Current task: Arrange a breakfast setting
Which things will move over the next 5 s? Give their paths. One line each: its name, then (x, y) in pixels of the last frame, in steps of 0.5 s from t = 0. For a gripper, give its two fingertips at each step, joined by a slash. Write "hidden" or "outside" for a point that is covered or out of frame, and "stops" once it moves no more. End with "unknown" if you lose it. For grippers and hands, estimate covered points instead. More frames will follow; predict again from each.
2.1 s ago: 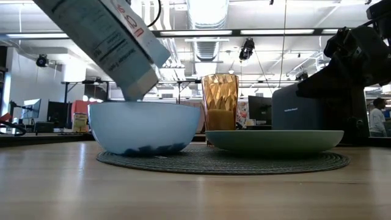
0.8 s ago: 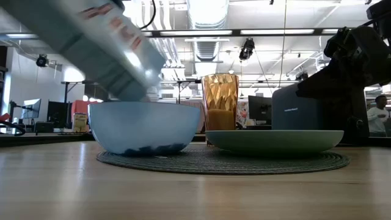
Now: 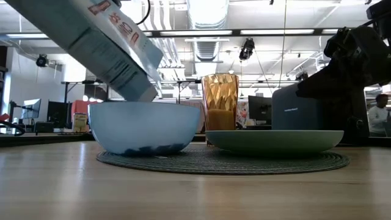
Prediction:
cinnamon squares cereal bag: (73, 18) (64, 24) (62, 31) (58, 44) (60, 58) (80, 66) (78, 70) (71, 79) (69, 84) (70, 89) (70, 90)
robot's left gripper: outside outside outside (59, 15)/(61, 11) (58, 48)/(60, 46) (78, 56)/(80, 56) (75, 64)/(77, 64) (63, 78)/(66, 78) (64, 87)/(67, 87) (64, 91)/(67, 90) (60, 96)/(70, 96)

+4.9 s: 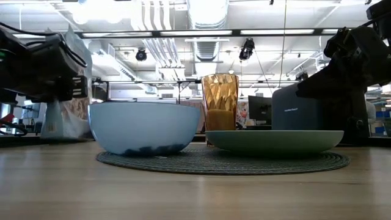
cinnamon squares cereal bag: (69, 90) (73, 90) (80, 90) (91, 89) (90, 89) (92, 89) (93, 89) (95, 89) stops
robot's left gripper: (60, 94)/(69, 94) (60, 101)/(75, 101) (65, 120)/(81, 119) (67, 135)/(83, 133) (62, 135)/(78, 132) (64, 139)/(78, 137) (63, 138)/(77, 136) (62, 142)/(79, 140) (58, 145)/(79, 142) (73, 116)/(91, 111) (85, 60)/(90, 44)

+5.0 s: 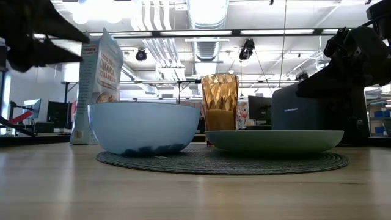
robot's left gripper: (85, 60)/(90, 44) (87, 23)/(92, 10) (91, 17)/(99, 4) (90, 22)/(98, 10) (92, 26)/(101, 15) (93, 26)/(102, 16) (93, 31)/(102, 20) (93, 30)/(101, 21) (92, 35)/(100, 25) stops
robot's right gripper: (298, 88)/(296, 93) (298, 88)/(296, 93) (297, 88)/(296, 94) (295, 83)/(294, 89) (287, 64)/(286, 72) (273, 48)/(275, 56) (287, 48)/(292, 51) (298, 61)/(310, 63) (293, 70)/(303, 70) (300, 79)/(310, 78) (301, 84)/(310, 83)

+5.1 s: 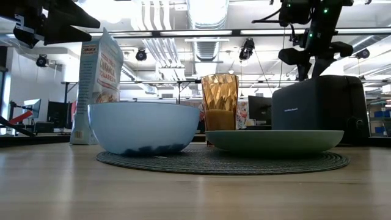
slice of toast: hidden hidden hidden hidden (296, 82) (291, 66) (284, 63) (275, 65) (267, 67) (266, 65) (266, 96)
robot's right gripper: (301, 84)/(311, 82) (302, 86)/(308, 85) (296, 87)/(301, 86) (300, 88)/(302, 88) (294, 77)/(294, 77) (288, 57)/(289, 57) (276, 49)/(276, 49) (267, 42)/(267, 42) (264, 47)/(264, 47) (264, 42)/(264, 42) (263, 75)/(263, 75)

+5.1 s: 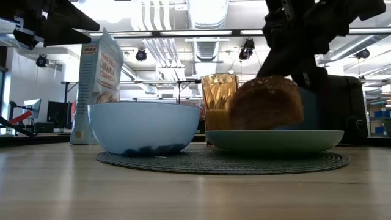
slice of toast: (266, 104) (269, 120) (277, 123) hidden hidden hidden hidden hidden hidden hidden hidden
robot's left gripper: (92, 40)/(99, 29) (92, 41)/(99, 30) (92, 41)/(99, 31) (92, 42)/(99, 31) (92, 42)/(99, 32) (91, 44)/(98, 36) stops
robot's right gripper: (260, 77)/(260, 78) (272, 100)/(272, 100) (282, 103)/(288, 110) (291, 73)/(297, 80) (302, 78)/(309, 86) (370, 60)/(389, 74) outside outside outside outside outside

